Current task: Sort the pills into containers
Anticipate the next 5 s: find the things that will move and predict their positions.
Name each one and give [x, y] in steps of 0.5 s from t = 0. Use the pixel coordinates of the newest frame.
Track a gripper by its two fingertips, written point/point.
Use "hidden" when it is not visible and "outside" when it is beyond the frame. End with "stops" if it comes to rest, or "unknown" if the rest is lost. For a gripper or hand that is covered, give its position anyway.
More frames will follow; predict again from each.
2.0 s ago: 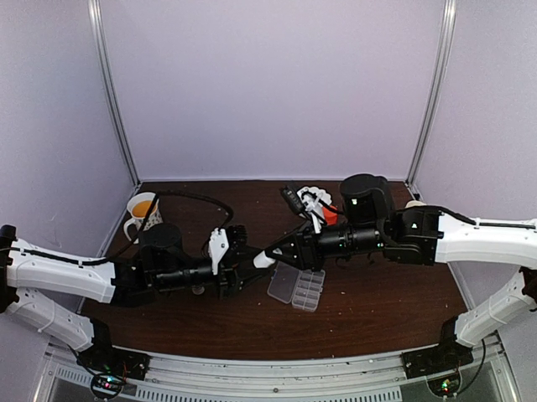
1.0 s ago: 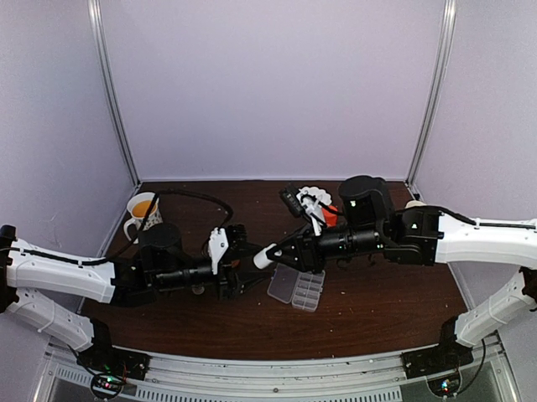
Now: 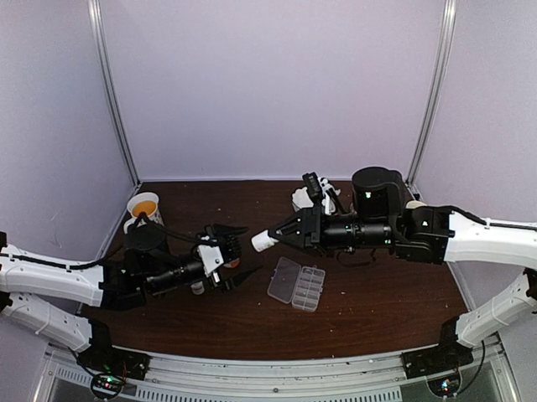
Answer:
small white pill bottle: [263, 241] [261, 243] [258, 244] [260, 244] [261, 248] [262, 250] [264, 257] [276, 283] [281, 309] [273, 318] [275, 319]
white bottle cap: [274, 237] [272, 239] [269, 240] [270, 240] [271, 242] [272, 243] [274, 249] [283, 276] [290, 298] hidden hidden
robot's left gripper: [248, 229]/[261, 265] [250, 232]/[260, 259] [253, 237]/[259, 255] [255, 241]/[260, 254] [258, 246]/[263, 259] [261, 252]/[264, 264] [264, 242]/[265, 276] [240, 215]/[257, 252] [207, 218]/[230, 248] [198, 227]/[224, 251] [202, 239]/[228, 262]
robot's right gripper: [270, 233]/[275, 237] [268, 233]/[273, 238] [265, 237]/[270, 241] [266, 237]/[271, 241] [266, 241]/[272, 242] [266, 245]/[271, 243] [268, 252]/[271, 247] [288, 261]/[294, 257] [281, 313]/[289, 307] [270, 316]/[278, 309] [266, 319]/[285, 304]

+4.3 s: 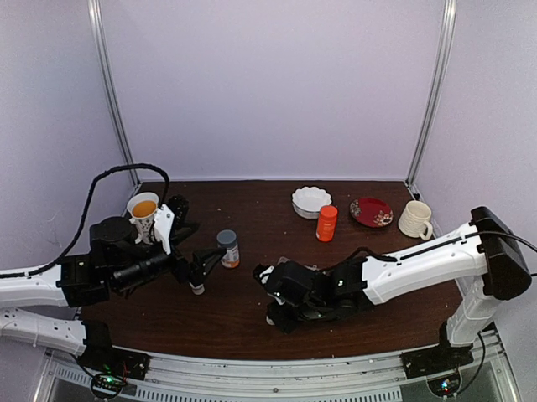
small white pill bottle: [273, 318] [274, 319] [275, 320] hidden hidden hidden hidden hidden hidden [266, 281] [269, 274]
white bottle cap: hidden hidden [276, 315] hidden hidden hidden hidden hidden hidden [260, 274] [261, 266]
robot's left gripper: [198, 225]/[225, 249] [199, 231]/[225, 254] [210, 258]/[234, 280] [239, 287]/[264, 308] [254, 305]/[279, 321] [262, 310]/[283, 321] [270, 312]/[282, 319] [273, 313]/[282, 318] [272, 305]/[279, 310] [256, 270]/[263, 273] [259, 263]/[264, 267]
robot's right gripper: [270, 314]/[277, 308] [267, 320]/[284, 306] [280, 312]/[299, 298] [304, 291]/[325, 280] [325, 288]/[347, 279] [324, 285]/[345, 278] [323, 287]/[344, 279] [324, 287]/[345, 279] [323, 288]/[344, 279] [306, 288]/[324, 273] [273, 278]/[285, 260]

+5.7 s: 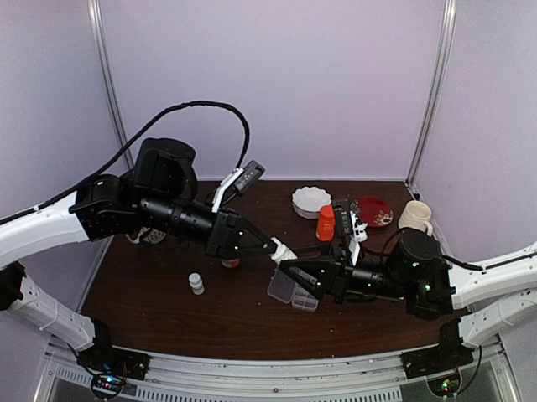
small white pill bottle: [284, 255] [282, 254] [280, 252] [274, 264] [268, 275] [263, 278] [258, 277] [258, 278] [261, 274] [271, 255] [278, 245]
white bottle cap: [274, 247] [272, 246] [270, 245] [263, 257] [256, 269] [251, 271] [246, 271] [246, 272] [249, 268] [260, 250] [267, 241]
robot's left gripper: [271, 245]/[274, 248] [269, 247]/[273, 250] [263, 242]/[269, 242] [237, 213]/[239, 236] [248, 240]/[236, 280] [250, 257]/[236, 290] [255, 265]/[244, 291] [256, 259]/[245, 287] [254, 264]/[248, 279] [257, 244]/[256, 256] [264, 232]/[268, 234]
robot's right gripper: [281, 265]/[284, 254] [278, 269]/[281, 260] [276, 260]/[283, 248] [275, 272]/[280, 261] [270, 286]/[273, 275] [260, 288]/[262, 278] [258, 286]/[260, 275] [258, 287]/[260, 276] [259, 286]/[261, 275] [264, 266]/[269, 255] [274, 251]/[280, 239]

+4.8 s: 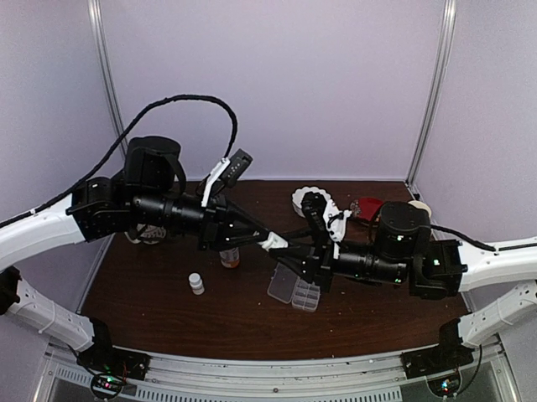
small white pill bottle: [277, 244] [276, 251] [270, 261] [263, 268] [258, 271] [266, 255] [276, 231] [278, 239] [278, 248] [294, 264] [300, 260]
white bottle cap: [266, 240] [264, 246] [257, 255] [250, 261] [245, 265] [253, 248] [264, 224] [254, 260] [243, 303] [236, 338] [235, 351]
robot's left gripper: [264, 229]/[266, 234] [255, 225]/[265, 229] [239, 217]/[230, 256] [249, 252]/[234, 291] [249, 258]/[241, 281] [256, 235]/[255, 248] [260, 223]/[264, 227] [263, 229]/[267, 226] [256, 214]/[267, 214] [217, 240]/[243, 253] [207, 291]/[233, 304]
robot's right gripper: [272, 250]/[278, 238] [279, 254]/[285, 243] [277, 265]/[281, 254] [261, 278]/[263, 267] [258, 280]/[260, 269] [265, 258]/[269, 246] [272, 239]/[278, 227] [276, 243]/[283, 231] [277, 257]/[283, 246] [295, 271]/[301, 262] [300, 265]/[306, 258]

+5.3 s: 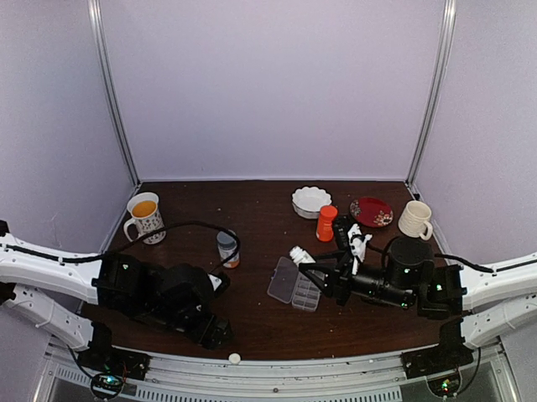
small white pill bottle: [303, 258] [305, 258] [307, 258] [309, 257] [312, 258] [316, 259] [320, 261] [324, 262] stops
white bottle cap: [234, 358] hidden hidden hidden hidden hidden hidden hidden [227, 304] stops
robot's left gripper: [205, 323]/[232, 338] [219, 352]/[243, 365] [226, 360]/[246, 371] [228, 359]/[243, 367] [229, 351]/[238, 356] [223, 329]/[232, 332] [218, 297]/[236, 302] [225, 281]/[248, 288] [256, 283]/[274, 288] [261, 289]/[277, 293] [267, 290]/[278, 294]
robot's right gripper: [301, 266]/[308, 259] [304, 265]/[311, 258] [310, 265]/[316, 257] [310, 264]/[317, 257] [309, 265]/[316, 258] [310, 266]/[317, 259] [328, 278]/[334, 273] [326, 272]/[332, 268] stops

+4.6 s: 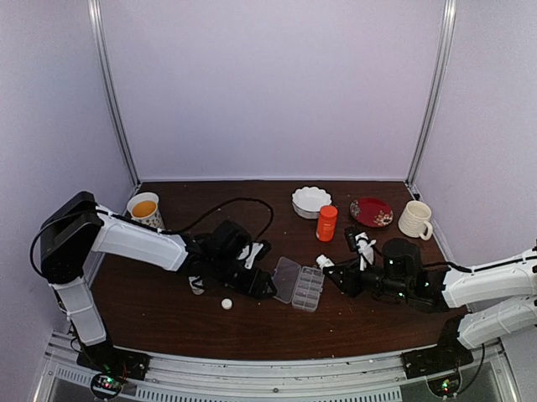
robot's left gripper: [261, 289]/[276, 293] [268, 291]/[278, 294] stops

